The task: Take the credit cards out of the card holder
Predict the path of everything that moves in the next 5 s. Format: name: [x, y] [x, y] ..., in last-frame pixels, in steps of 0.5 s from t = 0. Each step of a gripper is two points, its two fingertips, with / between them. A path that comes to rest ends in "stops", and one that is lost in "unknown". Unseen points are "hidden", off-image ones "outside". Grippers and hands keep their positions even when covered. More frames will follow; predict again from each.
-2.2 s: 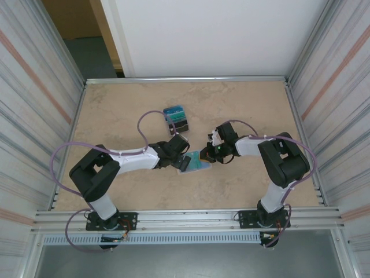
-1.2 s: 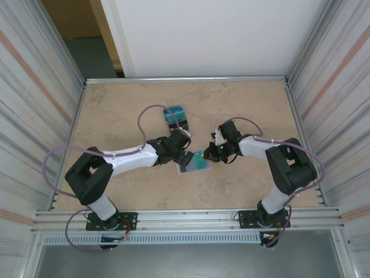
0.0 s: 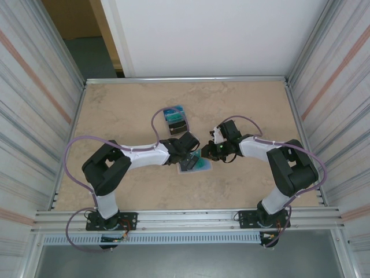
teal credit card: [199, 159] [201, 156] [203, 152] [201, 148] [195, 151] [195, 153] [191, 150] [188, 137] [189, 134] stops
robot's left gripper: [177, 147]/[192, 159] [176, 145]/[192, 157] [173, 133]/[190, 144] [174, 131]/[187, 143] [183, 136]/[190, 150] [192, 151]/[192, 151] [189, 149]/[189, 150] [184, 139]/[184, 139] [185, 136]/[185, 136] stops
robot's right gripper: [201, 154]/[202, 155] [204, 153]/[204, 153] [205, 148]/[205, 148] [203, 144]/[203, 144] [197, 146]/[197, 146] [196, 149]/[196, 149] [197, 146]/[203, 141] [198, 138]/[205, 134] [194, 136]/[199, 132] stops

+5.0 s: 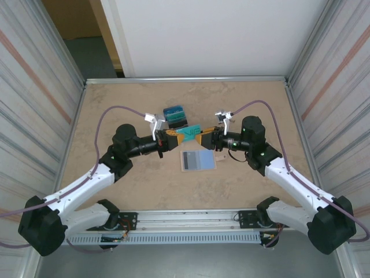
teal credit card: [188, 133] [190, 134] [189, 137] [189, 140] [189, 142] [185, 134] [181, 122] [180, 118] [179, 118] stops
robot's left gripper: [183, 135]/[184, 135] [185, 136]/[185, 136] [182, 126]/[188, 141] [185, 132]/[189, 143] [188, 135]/[189, 141] [187, 133]/[187, 133] [181, 121]/[181, 121] [183, 117]/[184, 118] [179, 114]/[179, 114] [179, 111]/[179, 111] [178, 110]/[179, 113]
robot's right gripper: [196, 134]/[199, 132] [196, 136]/[197, 136] [197, 141]/[197, 141] [195, 142]/[195, 141] [194, 143]/[194, 143] [196, 140]/[202, 135] [205, 132]/[223, 128] [208, 128]/[227, 126] stops

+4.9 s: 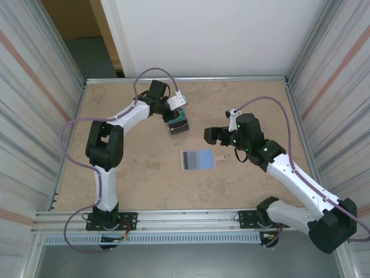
robot's left gripper: [178, 110]/[179, 113] [174, 109]/[176, 113] [145, 106]/[163, 118] [129, 121]/[150, 125] [128, 123]/[149, 125] [127, 123]/[149, 125] [128, 123]/[149, 125] [129, 122]/[150, 123] [132, 120]/[153, 123] [139, 122]/[160, 129] [159, 139]/[177, 151]
robot's right gripper: [207, 129]/[225, 127] [206, 131]/[225, 129] [191, 144]/[206, 141] [186, 159]/[195, 156] [185, 160]/[193, 158] [186, 162]/[192, 160] [188, 162]/[190, 161] [186, 161]/[190, 160] [197, 156]/[202, 155] [210, 155]/[215, 155] [203, 151]/[208, 151]

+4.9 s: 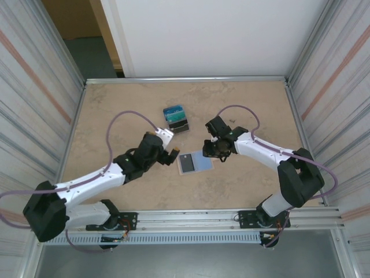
robot's left gripper: [156, 135]/[175, 147] [161, 149]/[178, 160] [163, 150]/[180, 161] [164, 151]/[180, 162] [163, 151]/[180, 161] [162, 150]/[179, 161] [162, 150]/[179, 161] [162, 149]/[178, 160] stops
robot's right gripper: [206, 152]/[210, 152] [197, 152]/[201, 153] [194, 159]/[198, 159] [193, 159]/[196, 160] [191, 159]/[193, 159] [191, 159]/[192, 159] [190, 159]/[192, 159] [191, 158]/[191, 158] [194, 158]/[194, 158] [196, 158]/[196, 158] [197, 158]/[197, 159]

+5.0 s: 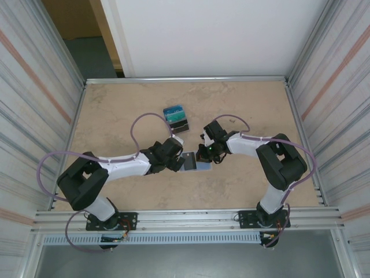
robot's left gripper: [162, 147]/[179, 158] [166, 145]/[182, 156] [166, 146]/[182, 157] [165, 146]/[182, 157] [166, 146]/[182, 158] [165, 147]/[182, 158] [165, 147]/[181, 158] [165, 147]/[181, 158] [165, 146]/[181, 158] [170, 143]/[186, 156] [175, 145]/[189, 158]

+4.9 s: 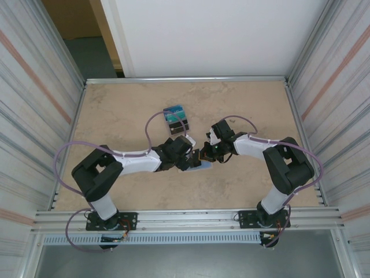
black credit card: [195, 158] [194, 158] [195, 157] [197, 156] [199, 153] [188, 153] [184, 156] [187, 157] [187, 149] [182, 140] [180, 136]
robot's left gripper: [174, 144]/[189, 158] [176, 144]/[190, 158] [176, 145]/[190, 158] [174, 144]/[189, 158] [166, 132]/[183, 145] [162, 131]/[176, 145] [179, 146]/[182, 154] [184, 156]/[184, 156] [179, 149]/[180, 149] [175, 142]/[175, 142] [174, 138]/[174, 139]
robot's right gripper: [200, 157]/[200, 157] [199, 156]/[200, 156] [196, 156]/[197, 156] [200, 155]/[201, 155] [201, 151]/[201, 151] [191, 151]/[191, 151] [187, 154]/[188, 154] [190, 156]/[190, 156] [195, 147]/[207, 134] [203, 132]/[218, 125] [192, 132]/[198, 125]

